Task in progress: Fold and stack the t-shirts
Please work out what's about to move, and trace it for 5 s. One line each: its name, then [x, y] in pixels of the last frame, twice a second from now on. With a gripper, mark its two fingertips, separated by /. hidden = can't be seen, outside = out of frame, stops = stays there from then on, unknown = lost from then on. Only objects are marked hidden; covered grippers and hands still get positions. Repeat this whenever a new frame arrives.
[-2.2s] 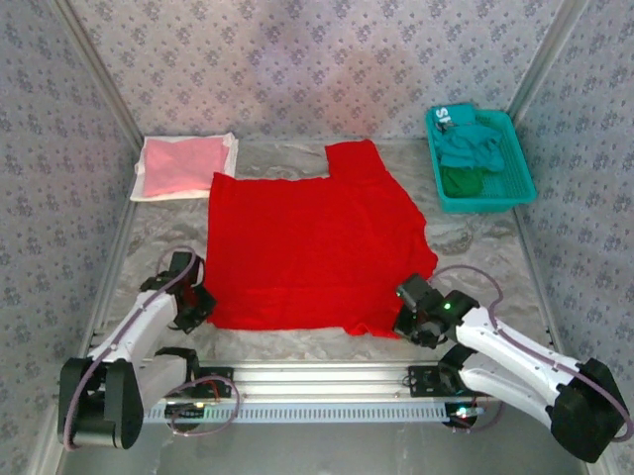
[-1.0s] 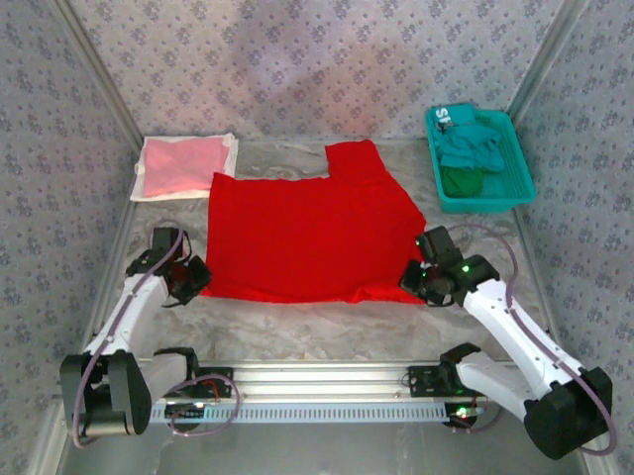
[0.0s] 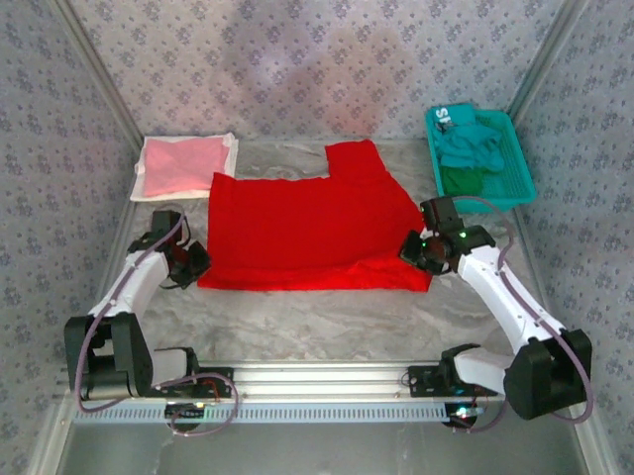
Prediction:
robot's left gripper: [206, 269]/[206, 269] [199, 251]/[207, 244] [210, 257]/[221, 250] [215, 256]/[226, 250] [213, 251]/[224, 245] [212, 250]/[223, 244] [204, 253]/[215, 246] [205, 254]/[217, 247] [205, 253]/[215, 246] [204, 252]/[214, 246] [202, 239]/[214, 232]
robot's right gripper: [404, 257]/[405, 257] [394, 219]/[403, 224] [384, 231]/[396, 236] [381, 245]/[394, 250] [383, 220]/[384, 220] [384, 194]/[395, 199] [383, 215]/[394, 220] [377, 227]/[382, 229] [373, 216]/[373, 216] [358, 189]/[358, 189] [345, 174]/[355, 184]

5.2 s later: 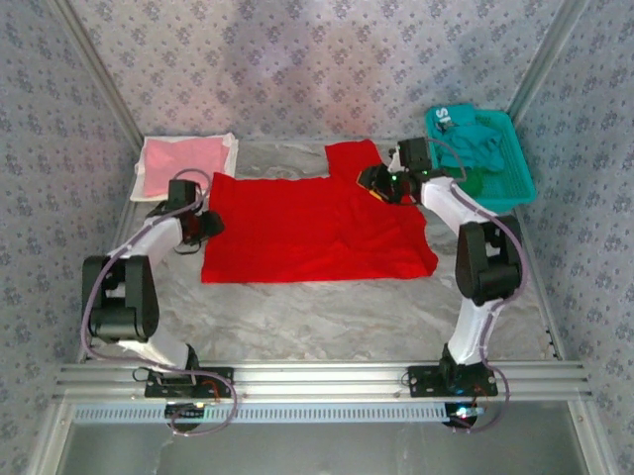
red t-shirt: [319, 224] [319, 224] [319, 224] [319, 223] [320, 222] [320, 221] [321, 220] [323, 221] [323, 222] [323, 231] [323, 238]
robot's left gripper: [204, 233]/[218, 226] [218, 232]/[232, 228] [213, 237]/[223, 235] [215, 241]/[220, 239] [216, 239]/[216, 239] [208, 233]/[208, 233] [198, 231]/[213, 227] [205, 245]/[221, 239] [221, 265]/[235, 257] [216, 287]/[230, 277] [226, 224]/[240, 216]
robot's right gripper: [359, 182]/[370, 191] [369, 215]/[382, 220] [378, 224]/[390, 230] [379, 222]/[391, 229] [381, 222]/[393, 229] [384, 220]/[395, 228] [385, 219]/[396, 228] [381, 219]/[396, 226] [378, 249]/[393, 254] [376, 269]/[392, 275] [369, 205]/[387, 212]

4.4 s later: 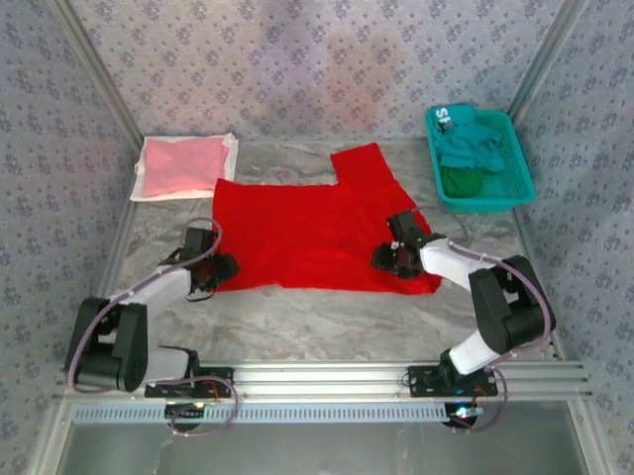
red t-shirt: [323, 230] [323, 237] [323, 239] [324, 247] [322, 267] stops
robot's left gripper: [219, 277]/[233, 268] [220, 238]/[235, 229] [231, 229]/[245, 223] [233, 234]/[246, 227] [225, 257]/[239, 249] [212, 195]/[230, 187] [213, 211]/[232, 204] [215, 215]/[230, 209] [213, 217]/[225, 213] [211, 217]/[221, 213] [219, 210]/[219, 210]
robot's right gripper: [376, 264]/[392, 269] [370, 229]/[388, 236] [371, 202]/[387, 207] [373, 220]/[389, 225] [376, 241]/[393, 247] [380, 173]/[397, 179] [374, 171]/[394, 177] [379, 174]/[394, 179] [379, 173]/[387, 176] [377, 172]/[386, 175] [378, 173]/[379, 173]

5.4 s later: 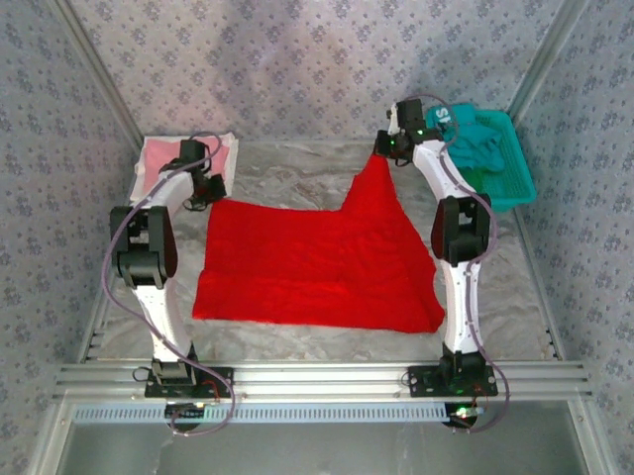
red t-shirt: [320, 260] [319, 257] [319, 254] [319, 258] [319, 257] [319, 256] [319, 252] [319, 246] [318, 251] [317, 256] [316, 261]
robot's left gripper: [216, 197]/[216, 197] [214, 194]/[214, 194] [212, 195]/[212, 195] [213, 203]/[213, 203] [216, 202]/[216, 202] [214, 200]/[214, 200] [210, 192]/[210, 192] [208, 186]/[208, 186] [207, 187]/[207, 187] [207, 212]/[207, 212] [202, 224]/[202, 224]
robot's right gripper: [379, 148]/[379, 148] [382, 144]/[383, 144] [391, 141]/[392, 141] [392, 154]/[392, 154] [387, 151]/[388, 151] [389, 147]/[389, 147] [392, 139]/[392, 139] [396, 131]/[397, 131] [394, 133]/[394, 133] [398, 166]/[398, 166] [398, 197]/[399, 197]

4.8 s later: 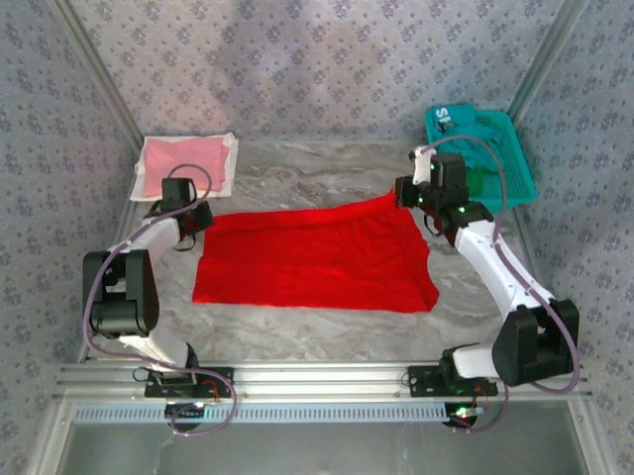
robot's left gripper: [202, 218]/[202, 218] [201, 234]/[201, 234] [192, 245]/[203, 240] [247, 229]/[260, 229] [257, 254]/[270, 254] [253, 253]/[266, 253] [250, 253]/[263, 253] [250, 254]/[263, 254] [250, 255]/[263, 255] [249, 255]/[262, 254] [240, 257]/[253, 255]
robot's right gripper: [398, 182]/[398, 182] [399, 225]/[400, 225] [394, 248]/[406, 247] [371, 236]/[386, 236] [375, 246]/[387, 246] [378, 255]/[379, 255] [369, 260]/[378, 259] [368, 257]/[380, 254] [372, 254]/[375, 253] [366, 259]/[367, 259] [323, 301]/[331, 294]

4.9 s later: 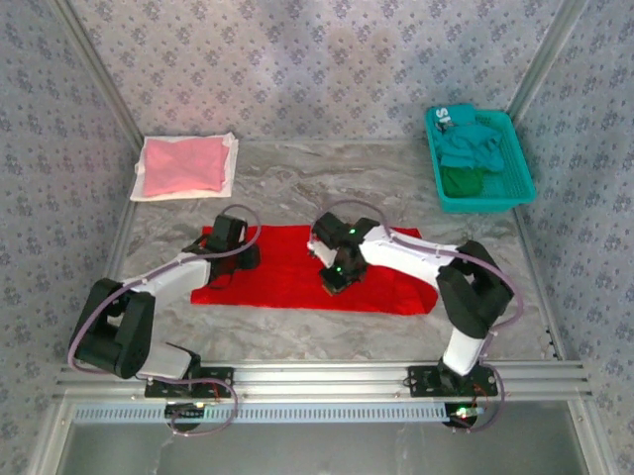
robot's left gripper: [241, 256]/[254, 254] [239, 255]/[252, 254] [241, 256]/[254, 254] [241, 256]/[254, 255] [229, 253]/[242, 251] [223, 250]/[237, 247] [224, 248]/[239, 244] [230, 254]/[245, 251] [232, 256]/[247, 253] [229, 256]/[244, 253] [225, 254]/[241, 251]
robot's right gripper: [333, 289]/[336, 286] [368, 259]/[380, 261] [385, 282]/[396, 288] [387, 274]/[390, 275] [393, 274]/[393, 275] [399, 277]/[400, 277] [389, 275]/[397, 280] [392, 294]/[403, 299] [391, 301]/[394, 302] [401, 304]/[401, 305] [402, 301]/[413, 307]

